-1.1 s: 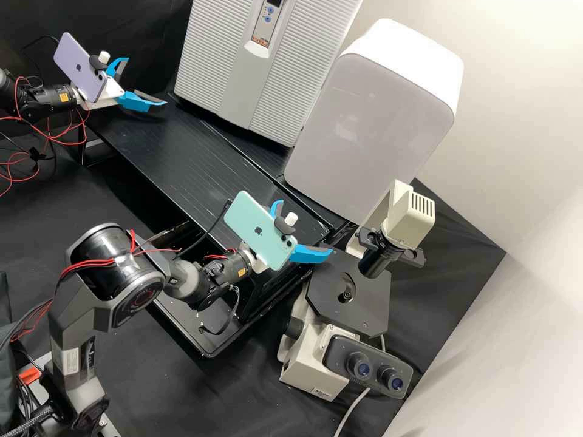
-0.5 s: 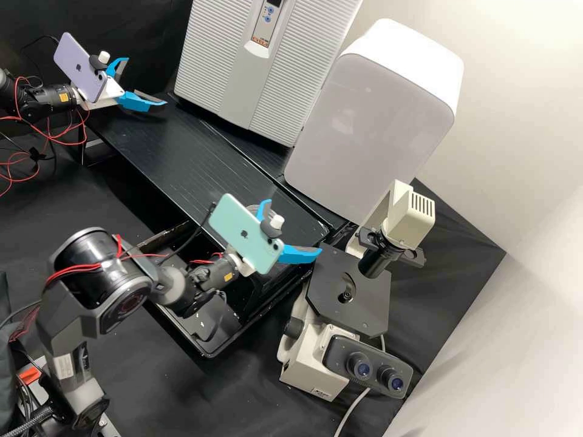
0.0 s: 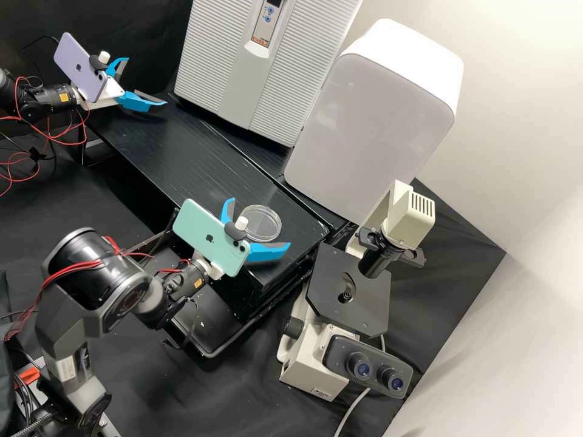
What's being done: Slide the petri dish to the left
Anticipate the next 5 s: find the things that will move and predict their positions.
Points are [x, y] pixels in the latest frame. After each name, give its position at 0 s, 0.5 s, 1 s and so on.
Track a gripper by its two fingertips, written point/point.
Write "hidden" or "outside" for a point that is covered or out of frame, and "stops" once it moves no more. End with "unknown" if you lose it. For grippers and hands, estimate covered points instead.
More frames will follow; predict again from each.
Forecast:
clear round petri dish: [260, 223] [260, 223] [258, 217] [250, 206] [242, 197] [239, 194] [236, 191] [235, 190] [235, 188] [228, 181] [214, 169]
robot's right gripper: [287, 247]/[233, 201] [285, 257]/[232, 211] [276, 229]/[218, 191] [266, 218]/[207, 183] [254, 207]/[192, 175] [243, 204]/[178, 175] [255, 220]/[194, 184] [265, 216]/[206, 182] [272, 214]/[215, 178] [249, 196]/[187, 167] [230, 185]/[165, 162]

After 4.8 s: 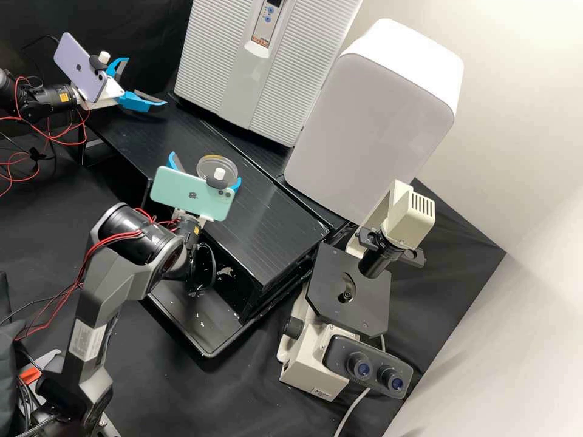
clear round petri dish: [217, 171] [210, 166] [210, 166] [211, 165] [210, 160] [201, 154] [194, 148] stops
robot's right gripper: [234, 187]/[170, 162] [225, 181]/[159, 160] [244, 192]/[181, 168] [250, 188]/[188, 164] [241, 175]/[179, 152] [220, 162]/[153, 144] [213, 150]/[144, 139] [214, 152]/[145, 140] [219, 162]/[151, 146] [227, 162]/[160, 145] [216, 151]/[148, 137]

